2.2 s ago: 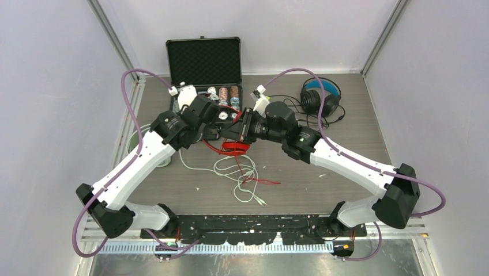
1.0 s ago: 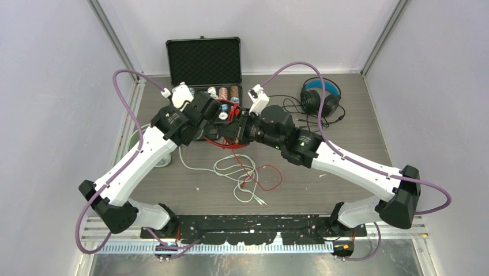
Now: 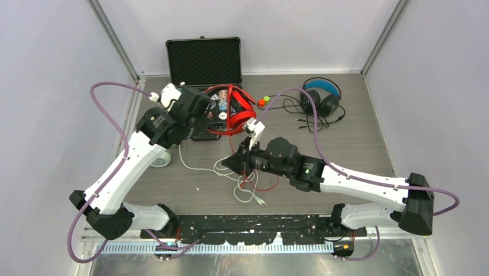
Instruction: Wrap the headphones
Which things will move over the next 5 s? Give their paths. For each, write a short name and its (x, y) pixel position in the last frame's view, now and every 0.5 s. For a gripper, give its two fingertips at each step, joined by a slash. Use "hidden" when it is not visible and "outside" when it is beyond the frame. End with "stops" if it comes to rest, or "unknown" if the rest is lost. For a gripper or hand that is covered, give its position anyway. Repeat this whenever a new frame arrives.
red headphones: (229, 110) (228, 106) (229, 105) (237, 127) (233, 150) (225, 153) (222, 147) (221, 142) (223, 136) (224, 127) (226, 119)
robot's left gripper: (204, 123)/(205, 122) (204, 120)/(205, 119) (206, 118)/(207, 117) (217, 123)/(218, 122) (223, 139)/(224, 140) (211, 130)/(212, 131) (205, 125)/(206, 126) (199, 125)/(200, 125) (197, 127)/(199, 127) (198, 127)/(200, 126) (201, 121)/(202, 121)
robot's right gripper: (223, 161)/(224, 160) (234, 178)/(237, 174) (243, 180)/(245, 178) (255, 156)/(255, 156) (255, 149)/(255, 149) (252, 161)/(252, 161) (248, 165)/(249, 165) (237, 148)/(237, 149) (220, 144)/(221, 144) (215, 150)/(216, 150) (215, 162)/(217, 161)

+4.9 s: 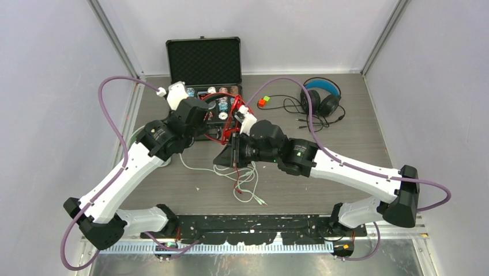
red headphones: (225, 119) (227, 116) (228, 114) (230, 110) (231, 108) (234, 108) (236, 106) (238, 105) (242, 107) stops
robot's left gripper: (200, 122)/(202, 121) (203, 120)/(204, 120) (205, 120)/(206, 119) (209, 116)/(210, 115) (210, 116)/(211, 115) (214, 118)/(215, 118) (217, 116)/(217, 115) (220, 116)/(221, 116) (227, 118)/(228, 117) (227, 116)/(228, 115) (228, 113)/(229, 112)
robot's right gripper: (215, 161)/(217, 161) (220, 163)/(223, 162) (225, 162)/(226, 162) (214, 159)/(214, 159) (214, 158)/(214, 158) (220, 158)/(221, 157) (231, 166)/(233, 164) (236, 167)/(236, 167) (234, 164)/(234, 164) stops

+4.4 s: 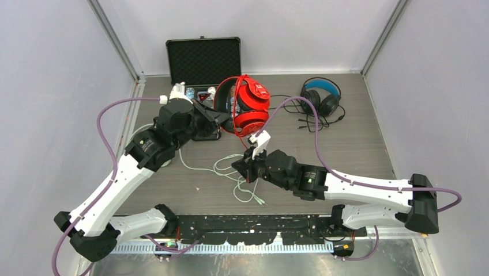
red headphones: (241, 105) (243, 107) (245, 112) (252, 124) (249, 127) (246, 129) (241, 130) (236, 128) (236, 123) (236, 118) (240, 112)
robot's left gripper: (227, 117)/(228, 116) (227, 113)/(228, 112) (228, 119)/(228, 118) (236, 126)/(237, 126) (237, 138)/(238, 138) (235, 149)/(236, 148) (229, 147)/(229, 146) (222, 146)/(223, 145) (223, 141)/(224, 140) (221, 134)/(221, 133) (223, 126)/(224, 125)
robot's right gripper: (233, 164)/(233, 164) (233, 164)/(233, 164) (246, 158)/(246, 158) (252, 157)/(253, 157) (253, 159)/(256, 157) (253, 158)/(258, 154) (251, 166)/(259, 162) (256, 175)/(267, 173) (263, 181)/(275, 180) (261, 162)/(268, 172) (250, 144)/(251, 158)

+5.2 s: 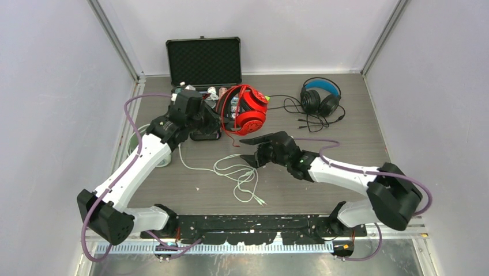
red headphones: (242, 109) (248, 108) (247, 108) (241, 99) (232, 94) (230, 98) (238, 117) (245, 128) (269, 139) (276, 146) (275, 145)
robot's left gripper: (226, 122)/(227, 121) (233, 114)/(233, 113) (229, 111)/(230, 110) (219, 101)/(220, 100) (205, 96)/(207, 95) (205, 101)/(206, 101) (215, 114)/(216, 114) (228, 118)/(229, 118) (257, 129)/(258, 129) (268, 135)/(269, 136) (261, 129)/(269, 140)
robot's right gripper: (241, 141)/(242, 155) (228, 134)/(228, 146) (226, 139)/(226, 139) (228, 140)/(228, 140) (228, 138)/(228, 138) (235, 131)/(235, 131) (250, 123)/(250, 124) (262, 129)/(262, 129) (287, 141)/(287, 141) (293, 153)/(293, 153) (291, 146)/(292, 146)

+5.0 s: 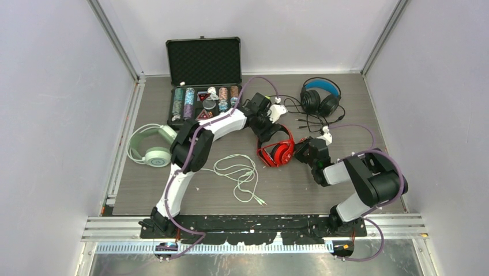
robot's left gripper: (262, 129)/(269, 140) (264, 122)/(275, 133) (277, 132)/(284, 139) (284, 138)/(290, 142) (282, 138)/(288, 142) (284, 138)/(290, 143) (279, 136)/(291, 144) (276, 126)/(294, 138) (217, 129)/(240, 140) (186, 157)/(208, 169) (190, 154)/(211, 167)
robot's right gripper: (292, 146)/(292, 146) (291, 145)/(291, 145) (290, 145)/(291, 145) (290, 144)/(290, 144) (291, 145)/(292, 146) (299, 146)/(301, 148) (312, 143)/(316, 148) (309, 141)/(316, 149) (301, 144)/(310, 151) (320, 101)/(334, 111) (328, 96)/(340, 105)

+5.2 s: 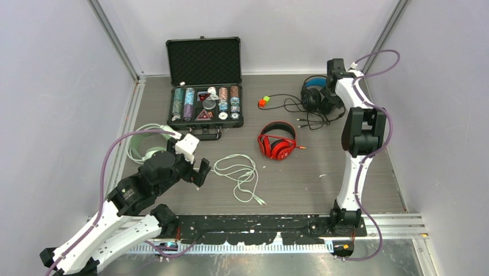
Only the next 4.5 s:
black and blue headphones: (321, 95) (321, 95) (330, 81) (294, 68) (274, 86) (265, 100) (259, 106) (234, 97) (227, 96) (227, 104)
robot's left gripper: (190, 153)/(211, 166) (190, 152)/(210, 166) (188, 152)/(208, 163) (199, 122)/(221, 131) (209, 84)/(236, 93) (226, 90)/(247, 98) (229, 98)/(230, 99) (210, 96)/(211, 97) (195, 90)/(197, 91) (200, 97)/(202, 97)
robot's right gripper: (328, 97)/(339, 107) (330, 99)/(338, 106) (343, 88)/(350, 93) (326, 57)/(336, 58) (294, 86)/(303, 80) (284, 91)/(293, 83) (280, 96)/(288, 88) (271, 106)/(285, 96) (278, 108)/(293, 97) (269, 120)/(281, 106)

